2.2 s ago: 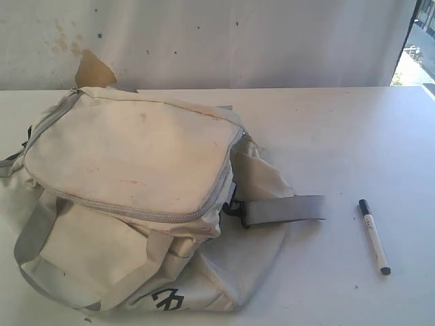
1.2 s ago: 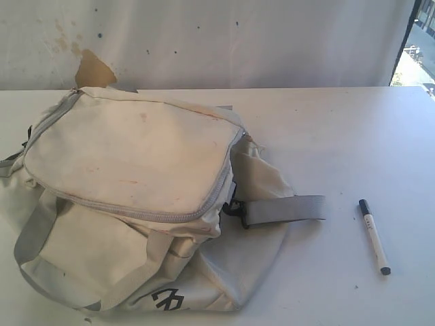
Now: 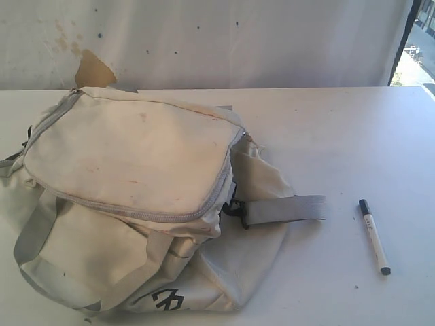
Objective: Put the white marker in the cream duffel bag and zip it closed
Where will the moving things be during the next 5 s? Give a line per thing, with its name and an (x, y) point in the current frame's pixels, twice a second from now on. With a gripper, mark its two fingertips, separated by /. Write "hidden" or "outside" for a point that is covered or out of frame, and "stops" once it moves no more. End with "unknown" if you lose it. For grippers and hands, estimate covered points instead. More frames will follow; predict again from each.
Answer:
cream duffel bag: (143, 199) (143, 199) (143, 199) (143, 199) (143, 199) (143, 200) (164, 196) (188, 192) (201, 196) (209, 198) (209, 198)
robot's left gripper: outside outside outside outside/(40, 115) (27, 133)/(72, 128) (47, 136)/(63, 135) (57, 137)/(61, 136) (82, 141)/(86, 138) (109, 164)/(113, 161) (90, 177)/(123, 155) (45, 145)/(90, 133)
robot's right gripper: outside outside (363, 118)/(415, 122) (258, 140)/(308, 145) (206, 155)/(251, 160) (212, 169)/(237, 177) (225, 167)/(228, 168) (279, 119)/(282, 119) (291, 121)/(297, 121) (278, 119)/(312, 117) (281, 90)/(318, 88)

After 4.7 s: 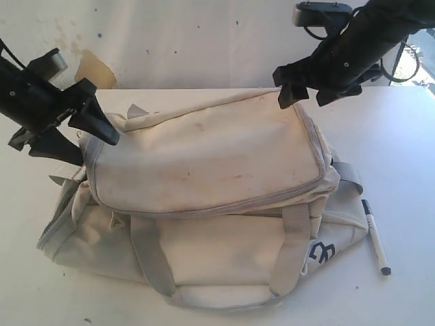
cream duffel bag: (209, 198) (209, 198) (209, 198) (209, 198) (209, 198) (209, 198) (209, 199) (200, 198) stops
robot's left gripper: (85, 164)/(121, 142) (35, 127)/(82, 116) (24, 106)/(68, 101) (41, 122)/(73, 118) (78, 127)/(98, 127) (91, 136)/(99, 137) (92, 139)/(94, 139) (69, 136)/(76, 136) (40, 138)/(53, 136) (42, 126)/(52, 129) (49, 143)/(56, 146)
robot's right gripper: (280, 104)/(315, 101) (268, 85)/(303, 85) (234, 91)/(268, 90) (233, 100)/(266, 99) stops

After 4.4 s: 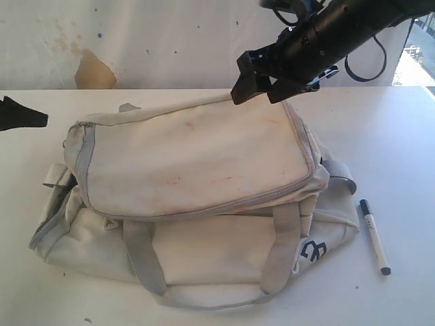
robot's left gripper: (39, 122)/(50, 124) (48, 138)/(55, 141) (49, 134)/(60, 142) (66, 137)/(71, 149) (67, 139)/(71, 153) (76, 139)/(79, 152) (77, 143)/(78, 147) (59, 128)/(61, 129) (91, 134)/(93, 136) stops
robot's right gripper: (233, 98)/(267, 97) (233, 99)/(267, 96) (233, 98)/(267, 95) (233, 98)/(267, 95) (233, 98)/(267, 95) (234, 96)/(267, 93) (233, 96)/(266, 93) (215, 112)/(244, 111) (168, 108)/(198, 102) (122, 108)/(144, 84) (109, 129)/(129, 100)

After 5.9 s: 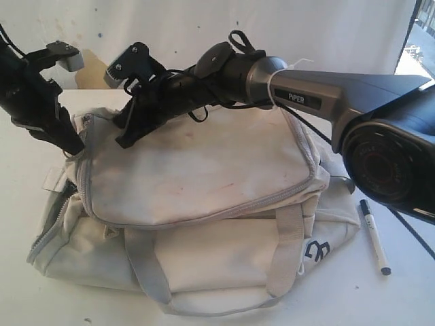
cream duffel bag: (199, 202) (198, 202) (198, 202) (197, 202) (197, 202) (196, 203) (195, 205) (195, 203) (197, 198) (205, 194) (209, 194)
robot's left gripper: (78, 149)/(81, 153) (78, 147)/(81, 150) (94, 173)/(97, 174) (81, 170)/(84, 172) (72, 169)/(75, 171) (71, 170)/(74, 172) (62, 178)/(65, 180) (62, 180)/(64, 182) (75, 175)/(78, 177) (90, 214)/(93, 214) (114, 257)/(117, 257)
robot's right gripper: (115, 121)/(117, 119) (120, 104)/(122, 103) (125, 110)/(128, 110) (106, 105)/(135, 101) (70, 116)/(98, 104) (75, 126)/(107, 113) (84, 127)/(90, 124) (93, 117)/(93, 117) (105, 90)/(105, 90) (129, 83)/(129, 83) (132, 87)/(132, 87)

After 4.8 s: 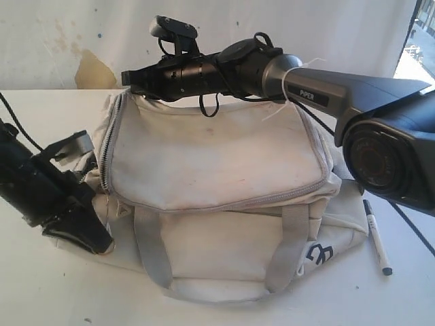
robot's left gripper: (105, 245)/(109, 245) (133, 239)/(135, 239) (129, 241)/(140, 237) (105, 232)/(129, 230) (62, 189)/(97, 186) (51, 172)/(85, 160) (61, 166)/(96, 149) (76, 171)/(116, 144) (77, 176)/(117, 149) stops
robot's right gripper: (133, 86)/(133, 86) (132, 88)/(132, 88) (127, 90)/(133, 90) (119, 107)/(145, 102) (170, 117)/(196, 112) (209, 121)/(224, 118) (229, 155)/(252, 145) (155, 219)/(187, 194) (123, 253)/(157, 226) (121, 231)/(157, 211) (133, 240)/(157, 227)

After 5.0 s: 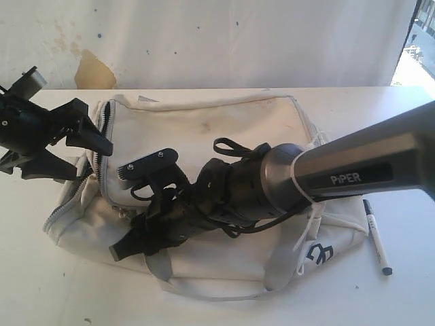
robot's left gripper: (76, 176)/(117, 150) (76, 176)/(116, 150) (83, 179)/(124, 153) (98, 192)/(137, 162) (122, 177)/(123, 176) (123, 161)/(124, 160) (122, 159)/(122, 158) (121, 158)/(122, 156) (122, 158)/(123, 157) (119, 166)/(120, 165) (118, 171)/(119, 170)
robot's right gripper: (133, 240)/(157, 227) (143, 227)/(149, 224) (132, 224)/(133, 224) (122, 197)/(124, 196) (131, 203)/(132, 202) (162, 214)/(163, 213) (238, 197)/(240, 196) (313, 196)/(314, 195) (353, 186)/(355, 185) (354, 151)/(356, 150) (355, 128)/(357, 128)

